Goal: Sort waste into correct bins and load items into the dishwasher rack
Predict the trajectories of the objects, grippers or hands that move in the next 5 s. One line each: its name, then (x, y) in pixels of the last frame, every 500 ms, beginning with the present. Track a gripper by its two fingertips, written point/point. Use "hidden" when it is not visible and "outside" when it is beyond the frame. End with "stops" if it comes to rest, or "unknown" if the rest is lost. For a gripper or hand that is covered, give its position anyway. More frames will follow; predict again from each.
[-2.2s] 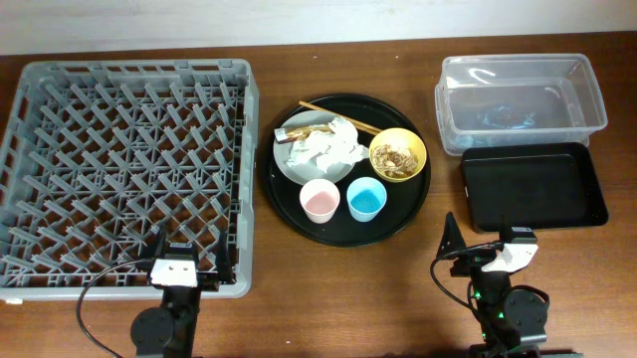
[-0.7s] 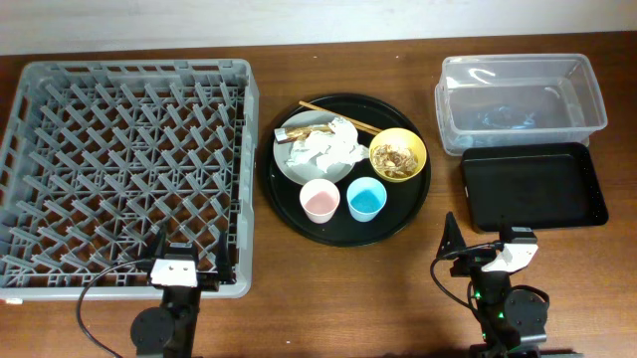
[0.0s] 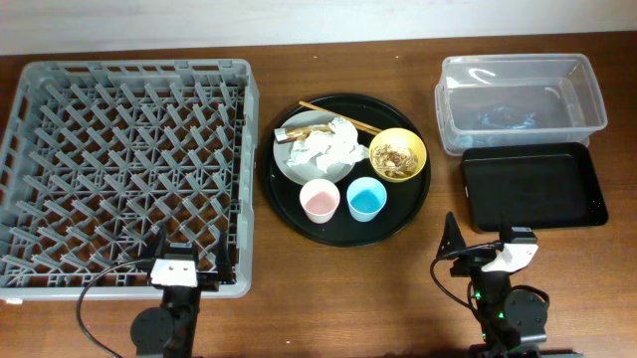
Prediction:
crumpled white napkin: (327, 145) (327, 145) (327, 145) (328, 145) (328, 146) (329, 147) (340, 128) (356, 95) (328, 103) (325, 123) (322, 139)
gold wrapper: (302, 132) (302, 132) (302, 132) (302, 132) hidden hidden hidden (320, 117) (302, 124) (300, 140) (298, 151)
robot's left gripper: (165, 226)/(220, 228) (173, 222)/(228, 228) (171, 196)/(228, 207) (188, 132)/(242, 144) (267, 89)/(307, 116) (313, 129)/(343, 158) (331, 131)/(331, 131) (345, 98)/(345, 98) (315, 105)/(315, 105) (296, 128)/(329, 133) (171, 73)/(221, 67)
robot's right gripper: (451, 214)/(500, 216) (450, 212)/(500, 213) (457, 194)/(514, 188) (458, 153)/(517, 149) (441, 148)/(495, 144) (440, 157)/(495, 153) (440, 158)/(495, 154) (480, 152)/(537, 160) (470, 152)/(517, 167) (431, 129)/(475, 135) (319, 101)/(363, 96)

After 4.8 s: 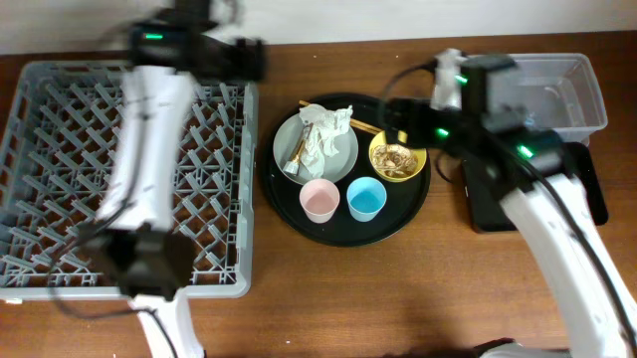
crumpled white napkin: (322, 135) (321, 144) (360, 147) (509, 103) (531, 89) (509, 104) (501, 110) (501, 110) (501, 110) hidden (501, 110)
gold wrapper: (299, 150) (299, 154) (349, 148) (485, 98) (510, 79) (484, 99) (474, 106) (474, 106) (474, 106) hidden (474, 106)
yellow bowl: (397, 155) (397, 155) (397, 155) (397, 155) (397, 155) (397, 155) (397, 155) (395, 153) (415, 137) (466, 153) (524, 185)
food scraps: (394, 160) hidden hidden (394, 160) (394, 160) (394, 160) (394, 160) (393, 158) (413, 144) (465, 162) (534, 194)
robot's left gripper: (220, 68)/(267, 65) (169, 78)/(220, 73) (166, 80)/(217, 75) (166, 80)/(217, 74) (166, 80)/(217, 74) (167, 80)/(218, 75) (137, 83)/(191, 75) stops
robot's right gripper: (378, 111)/(425, 111) (302, 139)/(339, 131) (318, 146)/(319, 146) (532, 87)/(532, 87) (507, 77)/(515, 83) (479, 66)/(522, 80) (361, 137)/(382, 136) (367, 150)/(372, 150) (385, 126)/(385, 126) (432, 146)/(433, 146) (498, 172)/(498, 172)

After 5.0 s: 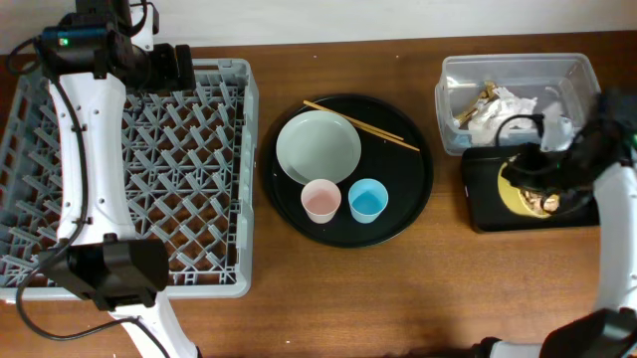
yellow bowl: (527, 187) (528, 174) (528, 162) (536, 159) (544, 158) (503, 148) (438, 135) (405, 161) (397, 168) stops
food scraps: (538, 196) (532, 195) (526, 195) stops
robot's left gripper: (138, 83)/(192, 75) (138, 83)/(192, 75) (138, 83)/(192, 75) (138, 83)/(192, 76) (138, 83)/(192, 76) (138, 83)/(192, 76) (138, 83)/(192, 76) (138, 83)/(192, 76) (138, 83)/(192, 75) (209, 116)/(257, 117) (289, 175)/(321, 185)
robot's right gripper: (502, 173)/(503, 173) (512, 149)/(512, 149) (534, 153)/(534, 153) (547, 147)/(547, 147) (554, 148)/(554, 148) (518, 135)/(518, 135) (399, 113)/(399, 113) (376, 169)/(376, 169) (354, 171)/(370, 169) (394, 123)/(413, 123) (395, 127)/(418, 126)

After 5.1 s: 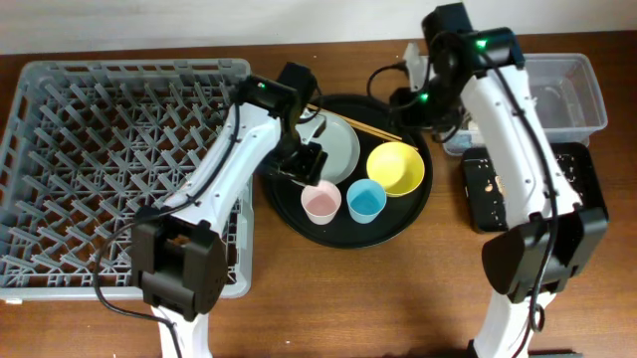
pink cup: (320, 201) (320, 201) (320, 154) (320, 106) (307, 103) (293, 105) (287, 109) (246, 127) (200, 148) (196, 176) (196, 200)
robot's left gripper: (286, 173)/(318, 183) (207, 158)/(244, 155) (210, 156)/(242, 153) (266, 113)/(267, 101) (298, 121)/(294, 106) (292, 115)/(289, 103) (294, 114)/(290, 101) (284, 102)/(282, 96) (183, 144)/(214, 140) (194, 178)/(226, 176) (169, 193)/(206, 189)
robot's right gripper: (388, 131)/(411, 129) (322, 195)/(336, 187) (322, 181)/(322, 181) (341, 100)/(341, 100) (316, 98)/(316, 98) (312, 97)/(312, 97) (299, 104)/(304, 101) (345, 84)/(352, 80) (369, 126)/(392, 124) (374, 130)/(400, 127) (375, 135)/(403, 132)

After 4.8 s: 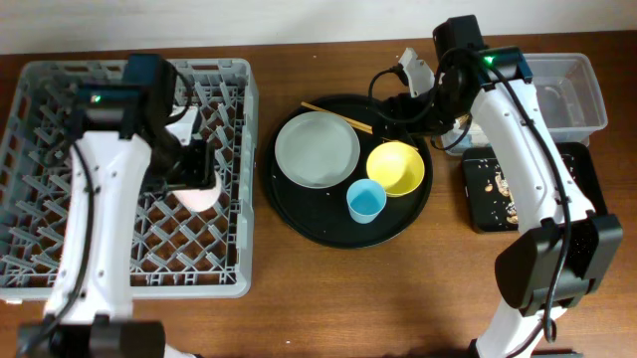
pink cup: (197, 190) (195, 215) (210, 222) (209, 231) (211, 234) stops
blue cup: (366, 201) (366, 201) (366, 201) (366, 201) (366, 201) (366, 201) (346, 188) (339, 128) (326, 126) (313, 123) (288, 130)
robot's left gripper: (178, 185)/(213, 183) (175, 209)/(211, 206) (193, 218)/(226, 215) (192, 237)/(225, 234) (188, 228)/(230, 224) (211, 169)/(254, 167) (219, 164)/(261, 161) (293, 128)/(299, 125) (314, 137)/(325, 140) (306, 127)/(315, 130) (312, 130)/(315, 132)
robot's right gripper: (374, 132)/(401, 129) (377, 137)/(406, 135) (381, 140)/(411, 137) (381, 140)/(412, 137) (381, 140)/(412, 137) (374, 190)/(390, 188) (368, 181)/(368, 181) (359, 123)/(359, 123) (352, 101)/(352, 101) (337, 100)/(337, 100) (319, 106)/(318, 103)

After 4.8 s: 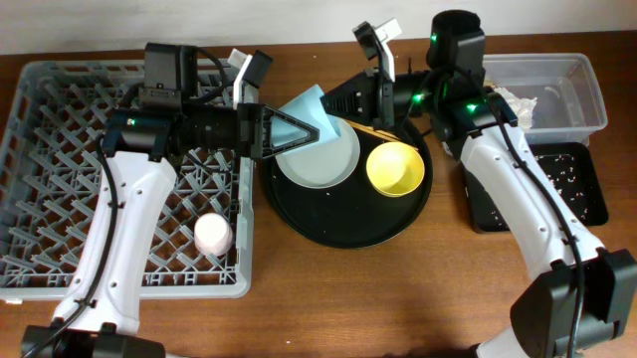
blue cup: (305, 121) (263, 142) (221, 163) (205, 173) (217, 180) stops
robot's left gripper: (311, 129)/(316, 132) (311, 128)/(314, 131) (192, 163)/(223, 159) (197, 176)/(227, 176) (193, 180)/(230, 180) (200, 141)/(242, 142) (256, 134)/(297, 141) (256, 129)/(301, 134) (279, 137)/(325, 142) (372, 154)/(400, 175) (410, 173)/(429, 199)
robot's right gripper: (319, 105)/(319, 105) (333, 100)/(333, 91) (395, 114)/(416, 118) (385, 127)/(412, 128) (386, 127)/(413, 129) (391, 133)/(416, 135) (404, 149)/(436, 150) (397, 145)/(443, 147) (397, 144)/(443, 146) (457, 112)/(505, 128) (533, 114)/(581, 142)

